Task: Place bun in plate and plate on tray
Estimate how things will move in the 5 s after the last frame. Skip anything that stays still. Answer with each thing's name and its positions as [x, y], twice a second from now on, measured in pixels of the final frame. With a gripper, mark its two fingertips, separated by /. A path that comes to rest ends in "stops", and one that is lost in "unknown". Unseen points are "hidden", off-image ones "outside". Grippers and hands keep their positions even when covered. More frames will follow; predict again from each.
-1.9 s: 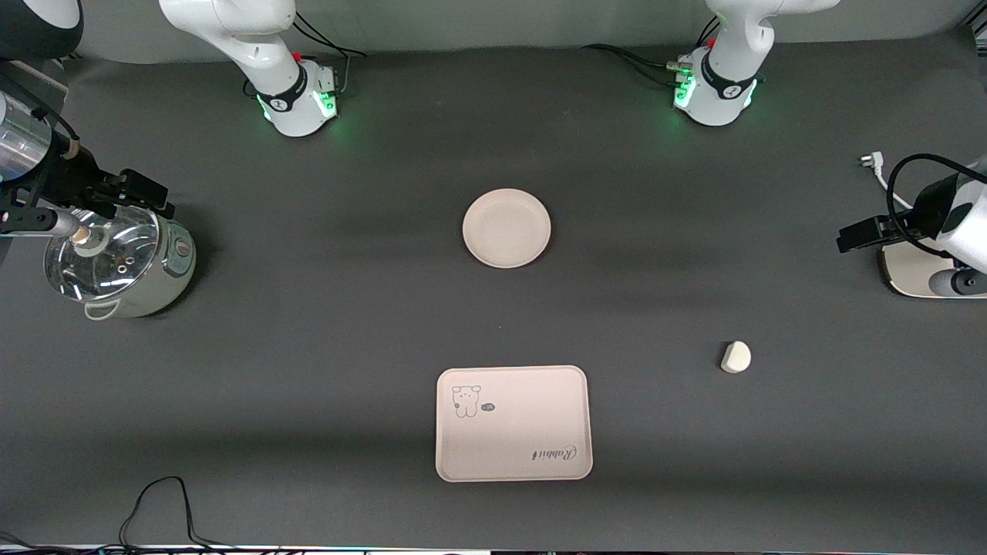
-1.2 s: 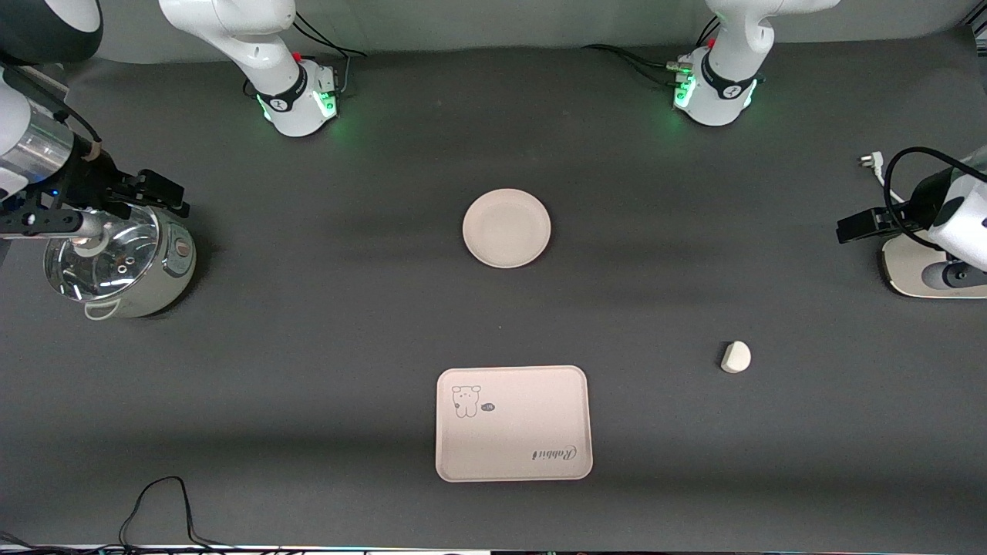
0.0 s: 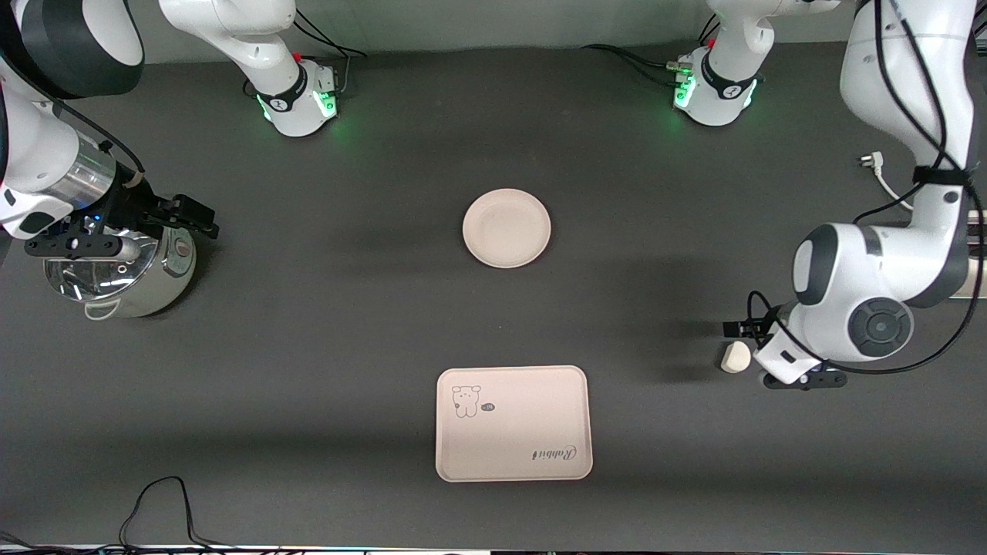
robot's left gripper: [733, 329]/[781, 326] [717, 354]/[760, 352] [714, 357]/[756, 355] [721, 357]/[748, 356] [729, 359]/[738, 359] [753, 324]/[765, 324] [722, 217]/[737, 215] [564, 200]/[576, 197] [513, 211]/[525, 208] [502, 224]/[513, 222] [489, 231]/[526, 222]
robot's right gripper: [164, 234]/[214, 234] [180, 243]/[229, 243] [213, 251]/[262, 252] [234, 260]/[282, 260] [243, 259]/[289, 259] [262, 263]/[306, 263] [295, 264]/[337, 264] [325, 270]/[366, 267] [338, 280]/[376, 279] [372, 274]/[401, 271] [404, 276]/[428, 269]

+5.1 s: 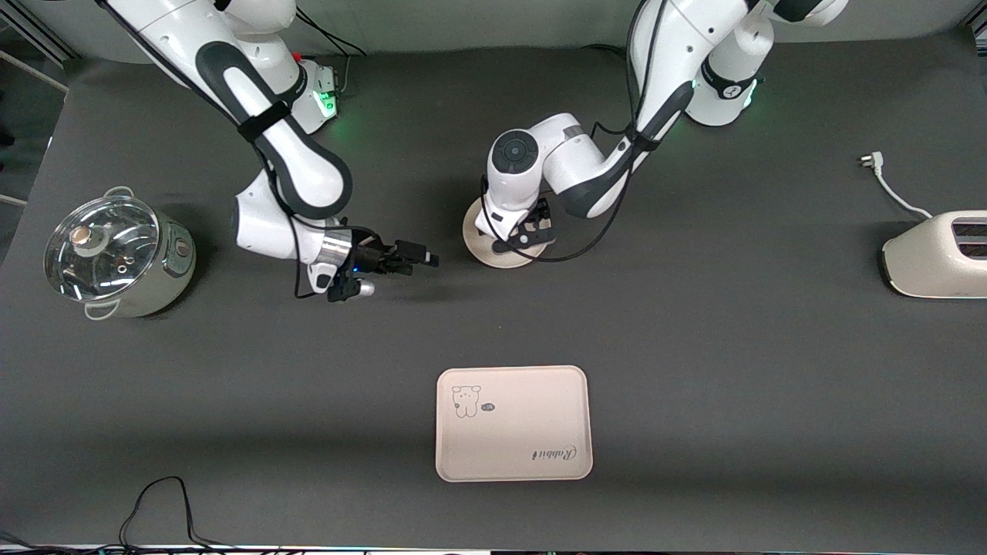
small white bun: hidden [506, 230] [506, 230] [506, 230] [506, 236] [515, 256] [512, 310] [506, 371] [500, 432] [537, 450] [540, 447]
round beige plate: [506, 228] [506, 228] [506, 228] [506, 228] [507, 235] [518, 255] [515, 309] [510, 370] [504, 432] stops
robot's left gripper: [492, 233]/[530, 224] [569, 272]/[615, 258] [693, 295]/[746, 278] [806, 272]/[867, 260] [849, 254]/[912, 242] [858, 251]/[921, 242] [856, 252]/[920, 245] [859, 258]/[922, 250] [878, 257]/[940, 248] [881, 256]/[944, 248] [908, 242]/[972, 232]
robot's right gripper: [411, 270]/[436, 263] [428, 252]/[456, 244] [440, 241]/[470, 233] [458, 235]/[471, 231] [467, 238]/[468, 237] [477, 255]/[478, 254] [452, 323]/[453, 322] [445, 392]/[446, 392] [460, 427]/[461, 427] [438, 423]/[464, 421] [301, 392]/[349, 389]

